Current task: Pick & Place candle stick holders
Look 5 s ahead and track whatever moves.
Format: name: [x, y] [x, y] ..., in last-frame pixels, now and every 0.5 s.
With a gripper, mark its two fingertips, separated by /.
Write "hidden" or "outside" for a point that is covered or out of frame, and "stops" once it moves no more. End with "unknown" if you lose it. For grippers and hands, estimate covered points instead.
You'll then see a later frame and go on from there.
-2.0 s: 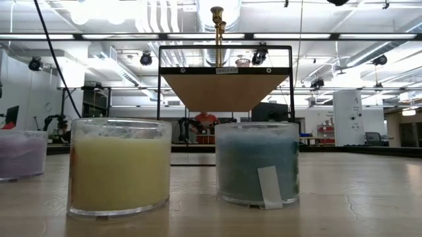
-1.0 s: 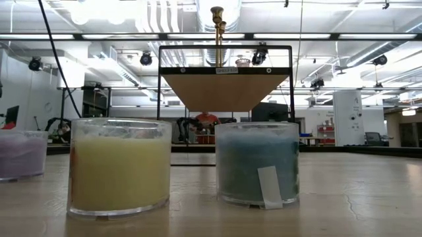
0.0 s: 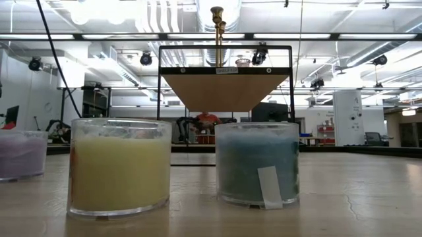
pink ribbed glass candle holder: hidden hidden hidden [254, 20] [253, 35] [251, 50] [250, 62] stops
robot's left gripper: outside outside outside outside outside outside outside outside [113, 12]/[100, 2] [80, 18]/[62, 5] [78, 31]/[60, 19]
robot's right gripper: outside outside outside [236, 14]/[240, 20] [232, 53]/[237, 56] [230, 65]/[235, 68] [228, 69]/[234, 72] [228, 51]/[237, 57] [235, 2]/[240, 15] outside/[239, 2] outside

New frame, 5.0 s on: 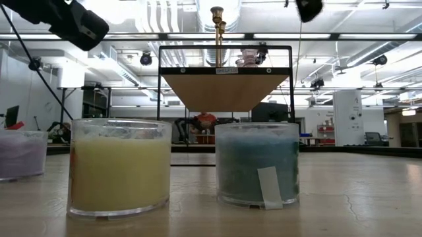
purple candle in clear cup: [17, 155] [17, 155] [17, 155] [17, 155] [17, 155] [15, 155] [20, 155] [32, 122] [116, 55] [157, 64] hidden
robot's left gripper: [78, 31]/[60, 19] [63, 49]/[41, 37] [8, 96]/outside outside outside outside outside [13, 86]/[12, 86] [112, 38]/[112, 38] [163, 49]/[163, 49] [188, 69]/[188, 69]
robot's right gripper: outside [309, 15]/[309, 15] [312, 31]/[312, 31] [309, 35]/[309, 35] [309, 35]/[309, 35] [309, 36]/[309, 36] [309, 36]/[309, 36] [309, 36]/[309, 36] [314, 28]/[314, 28] [313, 37]/[313, 37] [313, 36]/[313, 36]

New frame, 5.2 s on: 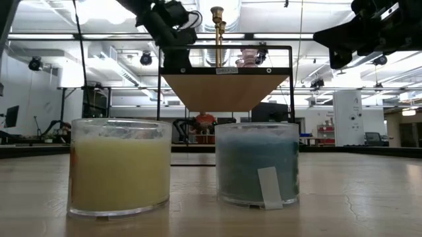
yellow candle in clear cup: [120, 168] [120, 168] [120, 168] [120, 168] [120, 168] [120, 168] [120, 168] [120, 168] [120, 168] [126, 156] [132, 143]
robot's left gripper: [191, 74]/[191, 74] [194, 79]/[194, 79] [195, 80]/[195, 80] [195, 83]/[196, 82] [193, 80]/[195, 79] [178, 54]/[178, 50] [161, 30]/[154, 23] [127, 7]/outside [110, 47]/[82, 42] [96, 106]/[59, 107] [91, 129]/[65, 132]
robot's right gripper: [313, 36]/[313, 36] [313, 37]/[313, 37] [313, 37]/[313, 37] [313, 37]/[313, 37] [314, 40]/[314, 40] [314, 34]/[314, 34] [324, 52]/[324, 52] [317, 79]/[317, 79] stops

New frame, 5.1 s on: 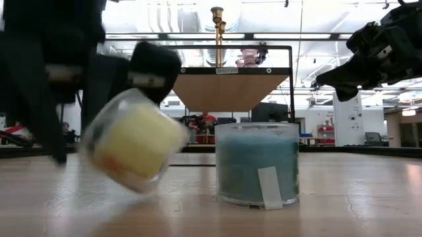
yellow candle in clear cup: [133, 141] [160, 156] [162, 156] [169, 156] [169, 156] [169, 156] [169, 156] [169, 156] [170, 154] [164, 141] [126, 108]
robot's left gripper: [89, 150]/[65, 154] [116, 122]/[112, 122] [133, 115]/[124, 119] [130, 106]/[122, 108] [125, 96]/[105, 88] [134, 105]/[115, 89] [132, 133]/[114, 119] [136, 134]/[118, 119] [135, 127]/[127, 122] [120, 120]/[120, 120] [68, 68]/[68, 68]

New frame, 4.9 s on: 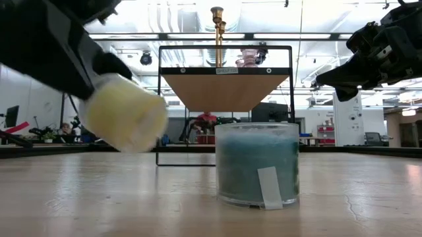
yellow candle in clear cup: [124, 114] [136, 83] [149, 53] hidden hidden hidden hidden hidden hidden hidden hidden
robot's left gripper: [82, 80]/[82, 80] [91, 36]/[91, 36] [140, 42]/[140, 42] [169, 71]/[169, 71] [180, 80]/[180, 80] [186, 78]/[185, 78] [187, 68]/[185, 69] [174, 73]/[173, 73] [177, 86]/[176, 87] [183, 83]/[182, 83] [165, 68]/[164, 67]

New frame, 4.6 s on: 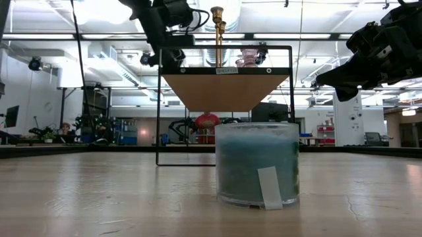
blue candle in clear cup: [257, 165] [257, 165] [257, 165] [257, 165] [257, 165] [256, 164] [249, 159] [242, 148] [176, 98] [110, 47] [138, 46]
robot's left gripper: [178, 84]/[177, 84] [164, 57]/[163, 56] outside outside [191, 77]/[163, 84] [210, 115]/[186, 128] [207, 123]/[184, 137] [198, 131]/[196, 132] [127, 96]/[126, 96] [65, 22]/[65, 22] [129, 37]/[129, 37]

